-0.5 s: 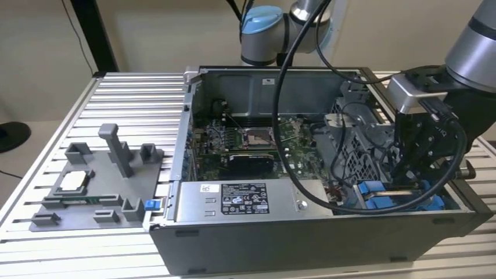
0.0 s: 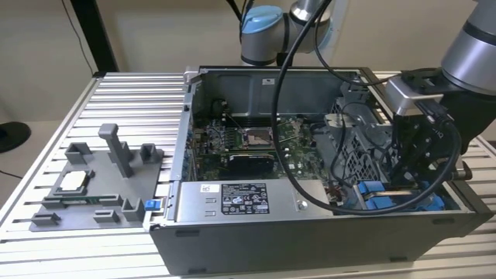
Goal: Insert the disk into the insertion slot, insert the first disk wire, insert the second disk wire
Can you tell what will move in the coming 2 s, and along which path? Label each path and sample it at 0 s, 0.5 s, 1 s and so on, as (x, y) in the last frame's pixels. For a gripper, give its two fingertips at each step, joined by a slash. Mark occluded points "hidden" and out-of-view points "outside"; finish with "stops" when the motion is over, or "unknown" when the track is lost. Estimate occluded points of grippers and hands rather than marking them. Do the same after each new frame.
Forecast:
gripper: (397, 181)/(397, 181) (396, 182)/(396, 182) (396, 182)/(396, 182) (389, 151)/(421, 196) (396, 141)/(429, 186)

